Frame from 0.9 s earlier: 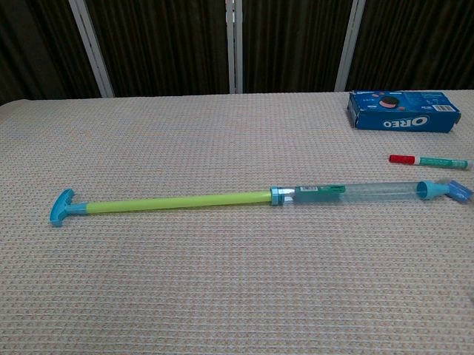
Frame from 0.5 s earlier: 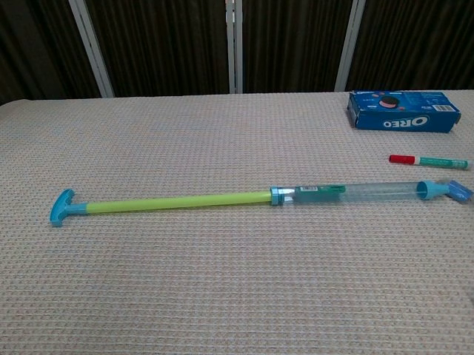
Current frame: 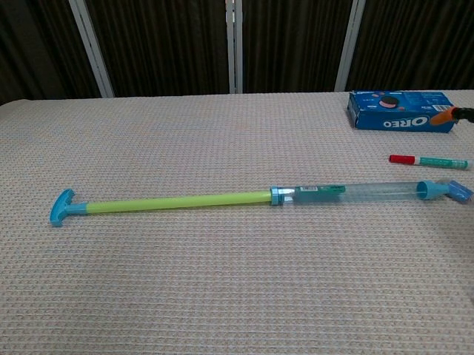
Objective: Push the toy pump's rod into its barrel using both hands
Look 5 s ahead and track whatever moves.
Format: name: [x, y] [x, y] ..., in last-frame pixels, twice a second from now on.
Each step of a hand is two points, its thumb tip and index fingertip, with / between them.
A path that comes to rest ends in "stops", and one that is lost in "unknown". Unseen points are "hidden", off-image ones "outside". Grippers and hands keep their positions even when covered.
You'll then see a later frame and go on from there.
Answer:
green and blue toy pump: [253, 197] [253, 197] [253, 197] [252, 197] [252, 197] [255, 199] [251, 200] [251, 200] [251, 198] [252, 192] [248, 189]
left robot hand: outside outside outside outside outside [74, 207]/[91, 180] [85, 213]/[97, 193] [80, 215]/[88, 200] [81, 213]/[88, 199] [89, 203]/[95, 192] [118, 198]/[123, 187]
right robot hand: [473, 177]/[431, 122] [428, 190]/[401, 156] [396, 199]/[382, 179] [388, 200]/[379, 185] [387, 200]/[380, 186] [391, 200]/[384, 187] [387, 201]/[380, 187] [387, 200]/[380, 186] [385, 198]/[378, 184] [378, 195]/[371, 180] [355, 195]/[348, 180]

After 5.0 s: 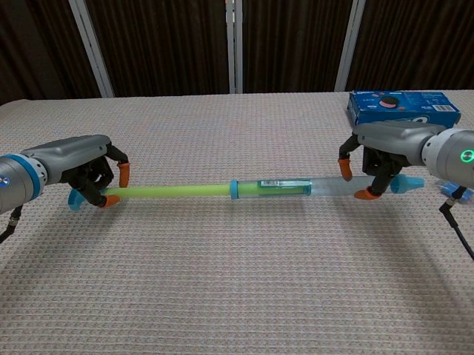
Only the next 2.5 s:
green and blue toy pump: [248, 189] [251, 189] [255, 190] [260, 194] [261, 200] [261, 200]
left robot hand: [118, 198]/[123, 187] [148, 196]/[153, 184] [162, 198]/[165, 186] [167, 201]/[176, 184] [125, 183]/[144, 122] outside
right robot hand: [355, 195]/[348, 180] [335, 197]/[328, 180] [329, 198]/[323, 182] [332, 197]/[315, 172] [371, 191]/[335, 124] [473, 122]/[464, 58]

